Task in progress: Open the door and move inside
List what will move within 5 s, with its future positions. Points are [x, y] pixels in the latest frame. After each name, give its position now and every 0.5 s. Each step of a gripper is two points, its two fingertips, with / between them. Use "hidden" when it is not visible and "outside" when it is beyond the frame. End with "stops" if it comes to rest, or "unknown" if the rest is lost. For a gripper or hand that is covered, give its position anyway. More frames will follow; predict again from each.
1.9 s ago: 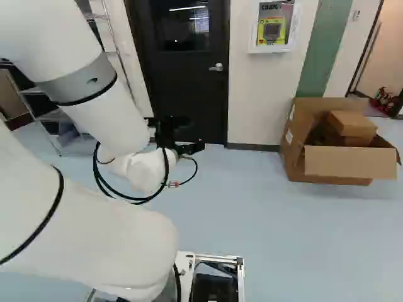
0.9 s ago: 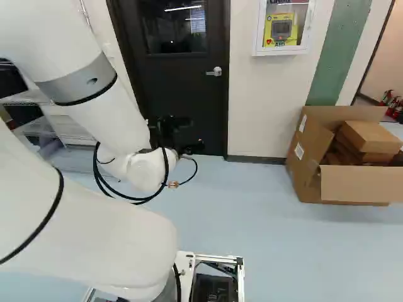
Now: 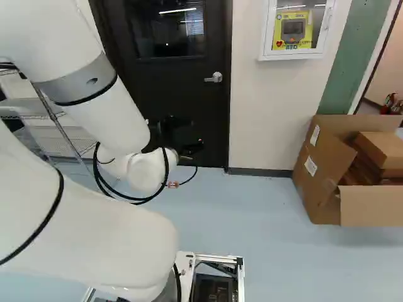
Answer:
black door with window and lever handle: [173, 74] [169, 77] [162, 79] [159, 82] [157, 84] [156, 86] stops
black robot gripper: [201, 144]/[204, 145] [201, 144]/[204, 145] [201, 144]/[204, 145] [201, 144]/[204, 145] [201, 144]/[204, 145] [201, 142]/[204, 143] [201, 139]/[205, 141] [202, 132]/[205, 133] [202, 123]/[205, 124] [202, 114]/[205, 115] [202, 105]/[205, 106]

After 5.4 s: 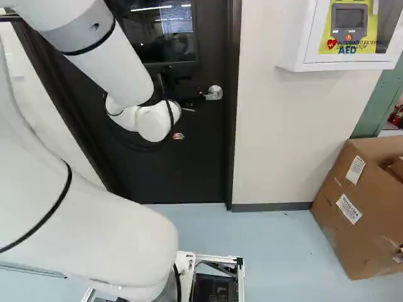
black robot gripper: [202, 98]/[205, 99] [203, 92]/[206, 93] [203, 89]/[206, 91] [201, 91]/[205, 92] [200, 93]/[203, 94] [201, 99]/[204, 100] [201, 105]/[204, 107] [202, 111]/[205, 112] [201, 112]/[205, 114] [201, 108]/[204, 110] [200, 102]/[203, 104]

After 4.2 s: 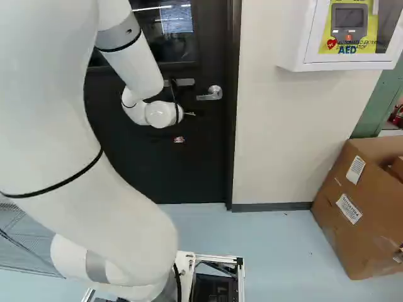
black robot gripper: [201, 112]/[204, 113] [200, 106]/[204, 107] [200, 100]/[203, 101] [201, 93]/[204, 94] [204, 86]/[207, 87] [206, 87]/[209, 88] [209, 91]/[212, 93] [209, 98]/[212, 99] [211, 104]/[214, 106] [213, 108]/[216, 110] [213, 108]/[217, 109]

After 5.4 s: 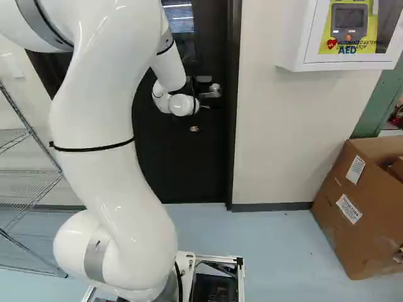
black robot gripper: [214, 106]/[217, 108] [211, 104]/[214, 105] [209, 101]/[211, 102] [205, 99]/[208, 100] [200, 98]/[203, 99] [194, 97]/[197, 98] [192, 97]/[194, 98] [190, 97]/[193, 99] [188, 98]/[191, 99] [186, 98]/[188, 99] [183, 98]/[185, 99]

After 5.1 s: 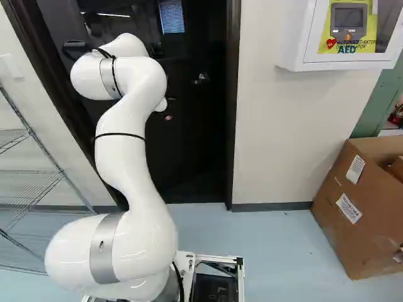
black door with window and lever handle: [149, 81] [145, 79] [141, 78] [138, 77] stops
black robot gripper: [182, 98]/[184, 99] [178, 97]/[181, 98] [179, 98]/[181, 99] [181, 98]/[183, 99] [183, 99]/[185, 101] [185, 101]/[187, 103] [187, 104]/[190, 106] [188, 108]/[191, 109] [189, 110]/[192, 112] stops

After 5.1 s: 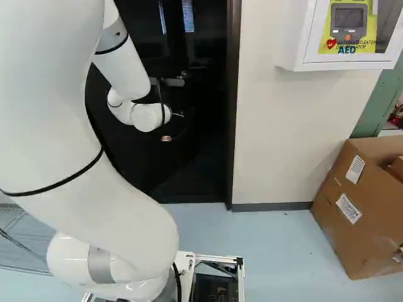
black door with window and lever handle: [137, 77] [137, 77] [137, 77] [136, 79] [133, 81] [130, 83] [127, 86] [123, 90] [120, 94] [117, 98] [115, 101]

